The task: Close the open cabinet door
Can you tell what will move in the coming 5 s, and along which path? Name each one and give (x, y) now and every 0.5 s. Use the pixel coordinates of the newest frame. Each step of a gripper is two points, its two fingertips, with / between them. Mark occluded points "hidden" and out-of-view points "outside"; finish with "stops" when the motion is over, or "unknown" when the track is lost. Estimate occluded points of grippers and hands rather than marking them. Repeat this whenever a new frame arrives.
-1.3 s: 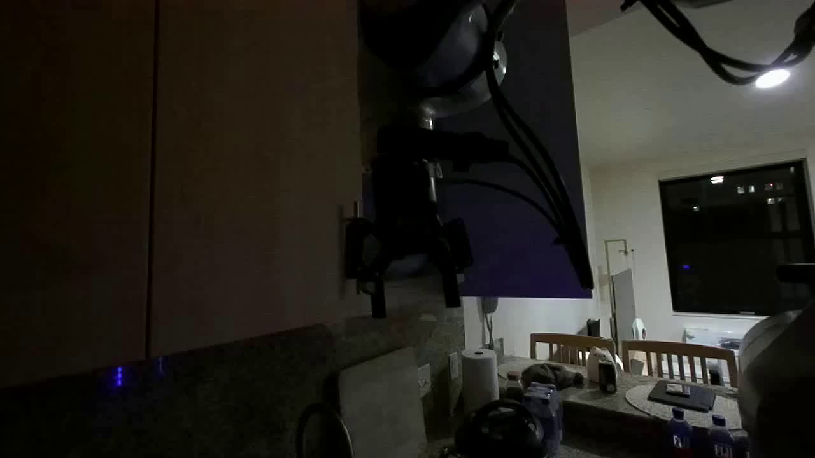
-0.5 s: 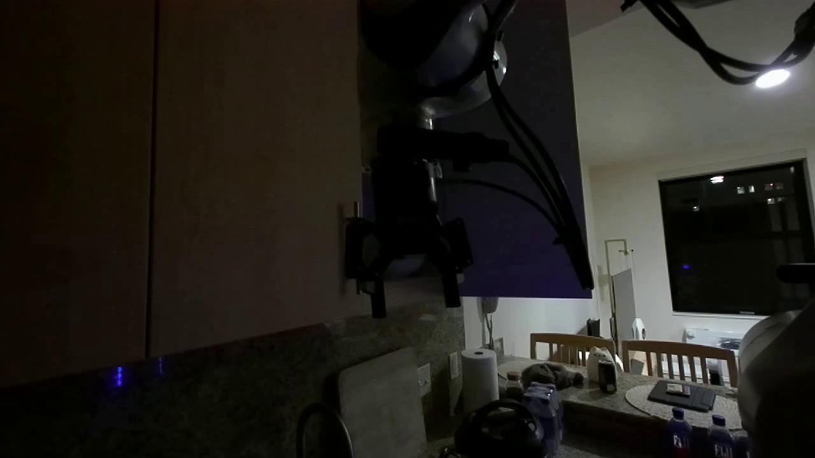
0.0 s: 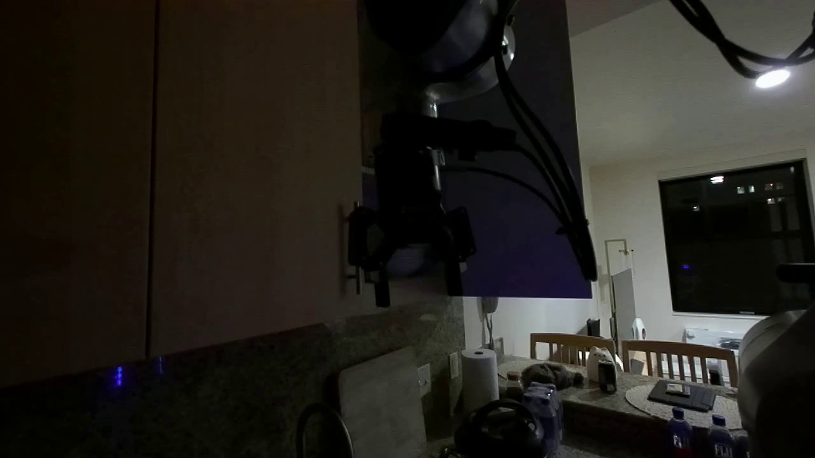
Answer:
gripper: (455, 295)/(388, 306) (524, 240)/(469, 256) (543, 164)/(494, 167) (551, 160)/(503, 161) (548, 153)/(500, 153) (563, 140)/(513, 139) (590, 150)/(538, 148) (593, 150)/(542, 147) (593, 150)/(542, 147) (595, 149)/(543, 147) (606, 140)/(578, 137)

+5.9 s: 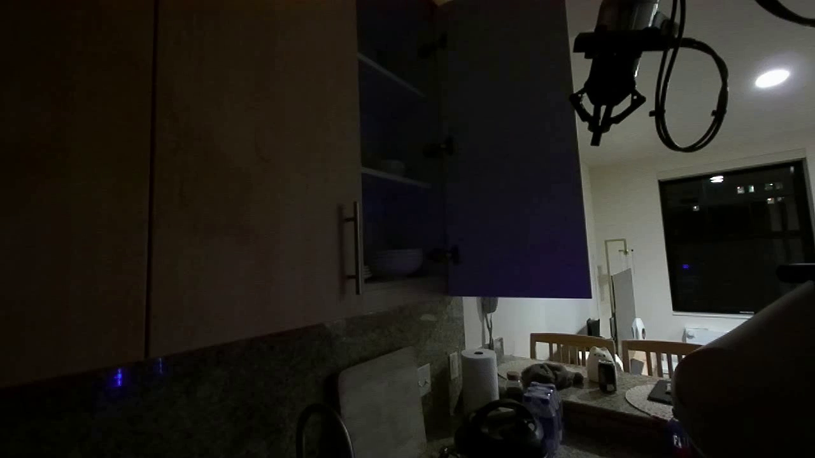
gripper: (596, 145)/(596, 145) (599, 140)/(599, 140) (595, 147)/(595, 146) (616, 151)/(616, 151) (618, 146)/(618, 145) (618, 146)/(618, 146) (622, 142)/(622, 142) (605, 160)/(605, 160) (587, 161)/(587, 161) stops

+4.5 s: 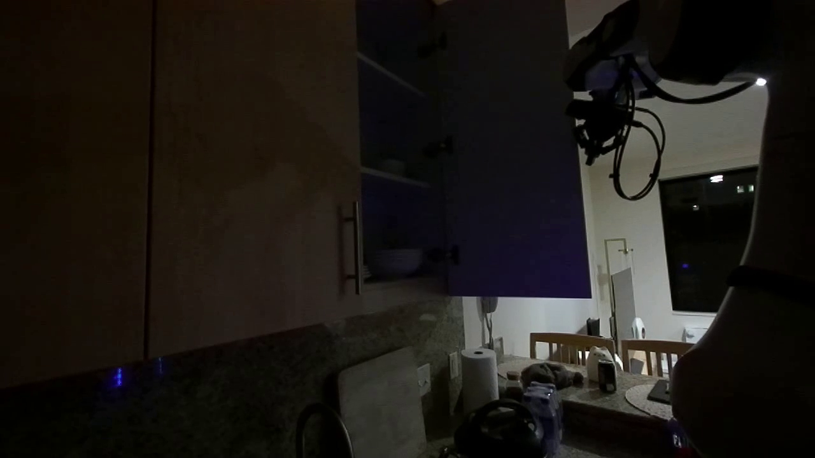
wooden cabinet door: (512, 150) (512, 150) (510, 151) (508, 151) (501, 153) (491, 154) (467, 156) (439, 156) (423, 156) (412, 156) (407, 155)
gripper: (590, 164)/(589, 164) (587, 164)/(587, 164) (583, 161)/(583, 161) (577, 154)/(577, 154) (565, 149)/(564, 149) (544, 143)/(543, 143) (495, 133)/(494, 133) (432, 132)/(431, 132) (406, 136)/(406, 136) (381, 149)/(380, 149) (405, 144)/(404, 144)

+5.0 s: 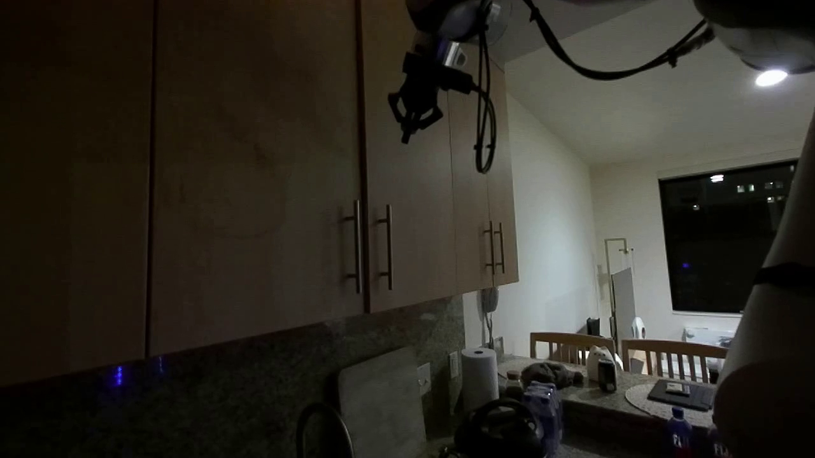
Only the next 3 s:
gripper: (405, 144)/(404, 144) (500, 156)/(499, 156) (543, 199)/(543, 199) (540, 205)/(540, 205) (532, 226)/(532, 226) (522, 232)/(521, 232) (512, 217)/(512, 217)

